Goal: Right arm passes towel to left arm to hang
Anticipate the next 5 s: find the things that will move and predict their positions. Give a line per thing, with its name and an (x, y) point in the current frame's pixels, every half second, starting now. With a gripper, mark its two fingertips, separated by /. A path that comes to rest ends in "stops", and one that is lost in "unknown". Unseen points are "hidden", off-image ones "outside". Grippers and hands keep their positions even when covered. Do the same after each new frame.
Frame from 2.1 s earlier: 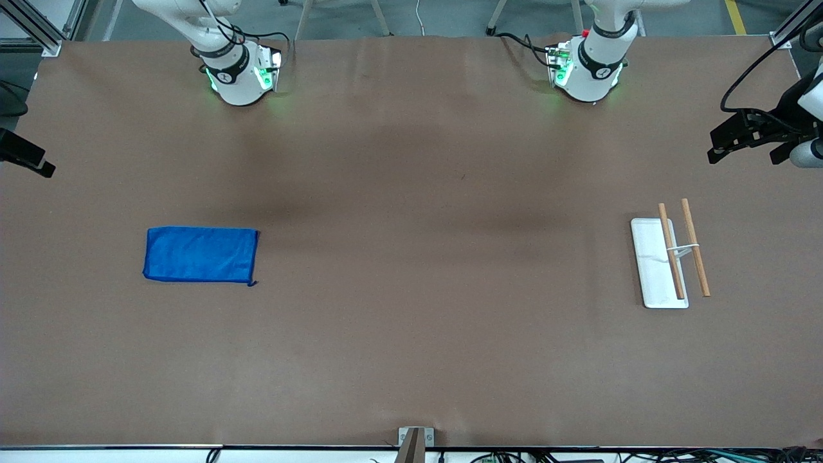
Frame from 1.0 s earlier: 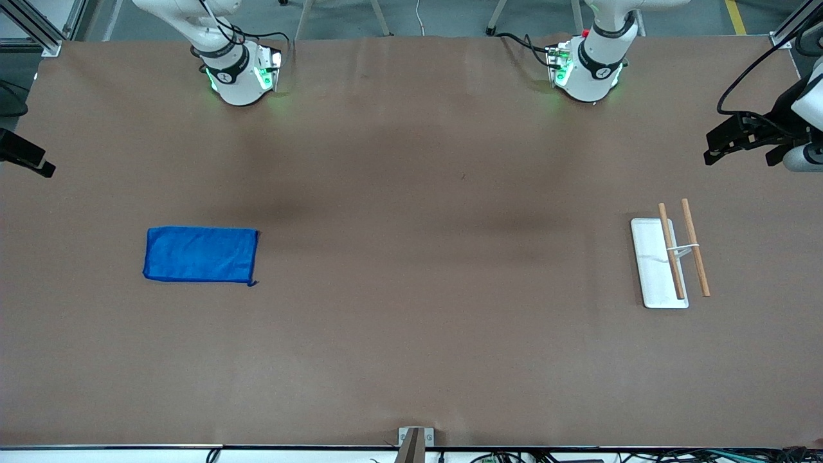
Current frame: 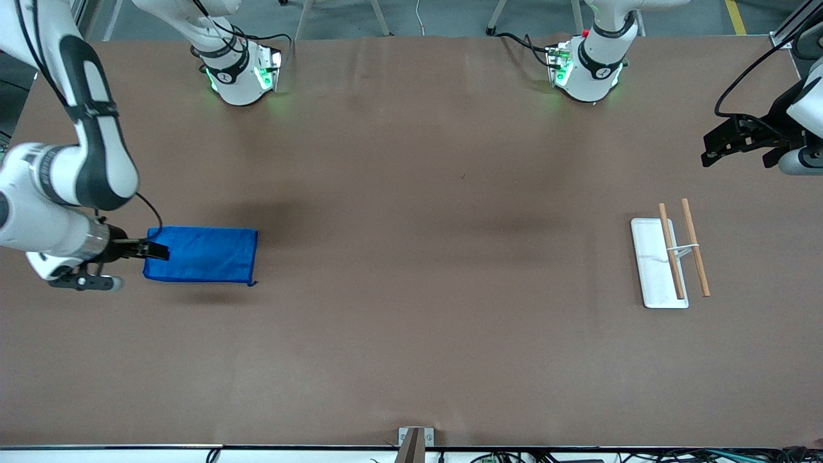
blue towel: (201, 255) (201, 255) (201, 255) (200, 256) (197, 256) (192, 257) (270, 239) (365, 211) (427, 178) (461, 161) (487, 156)
robot's left gripper: (706, 162)/(762, 163) (705, 162)/(761, 163) (705, 163)/(761, 163) (705, 163)/(760, 164) (704, 163)/(760, 164) (704, 164)/(759, 165) (704, 164)/(759, 165) (687, 162)/(738, 168) (661, 155)/(698, 169) (627, 136)/(646, 154) (585, 129)/(596, 148)
robot's right gripper: (132, 253)/(168, 256) (168, 258)/(199, 259) (175, 253)/(206, 254) (186, 256)/(198, 256) (187, 255)/(189, 255) (172, 257)/(175, 257) (258, 243)/(260, 242) (356, 213)/(358, 212) (430, 172)/(430, 171) (467, 156)/(466, 154) (493, 146)/(492, 145)

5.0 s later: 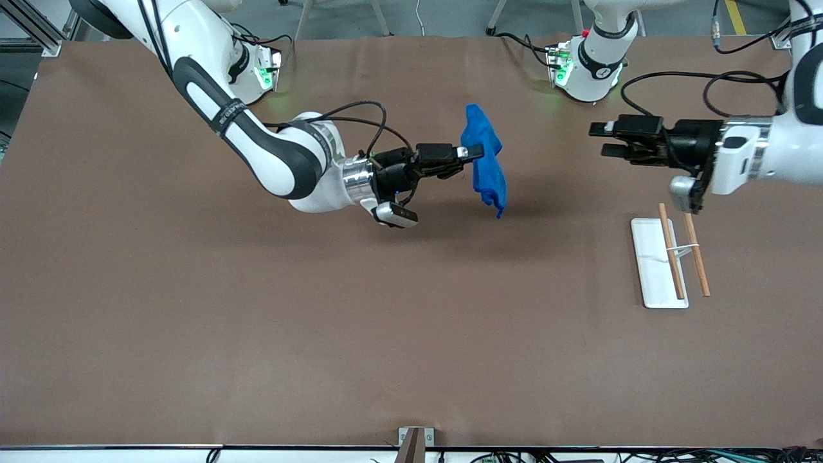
blue towel: (485, 158) (507, 135) (506, 135) (505, 134) (503, 131) (504, 130) (504, 130) (505, 152) (541, 186) (561, 200) (600, 216)
robot's left gripper: (590, 130)/(601, 148) (554, 137)/(564, 151) (527, 135)/(536, 148) (518, 151)/(519, 166) (512, 154)/(511, 169) (509, 159)/(509, 162) (515, 164)/(515, 164) (528, 167)/(528, 167) (538, 169)/(538, 169) (588, 173)/(589, 174) (655, 194)/(655, 194)
robot's right gripper: (490, 149)/(489, 148) (511, 121)/(510, 119) (511, 121)/(510, 120) (513, 119)/(511, 117) (514, 116)/(513, 114) (515, 115)/(513, 114) (516, 114)/(514, 112) (511, 137)/(504, 129) (452, 211)/(452, 197) (366, 273)/(383, 257) (241, 305)/(268, 289)

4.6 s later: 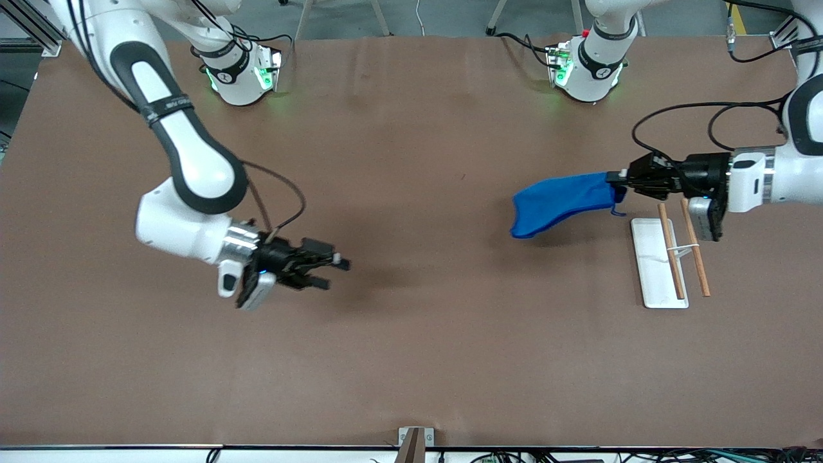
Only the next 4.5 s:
blue towel: (564, 202) (615, 221) (665, 241) stops
robot's left gripper: (606, 178)/(606, 178) (669, 202)/(670, 203) (715, 220)/(716, 220) (761, 225)/(761, 225) (757, 239)/(759, 239) (761, 243)/(792, 248) (750, 244)/(802, 251) (711, 182)/(767, 190) (712, 158)/(771, 164) (714, 164)/(770, 167)
robot's right gripper: (331, 286)/(351, 268) (206, 307)/(237, 293) (123, 284)/(165, 284) (29, 220)/(78, 226) outside/(31, 176) outside/(40, 183) stops

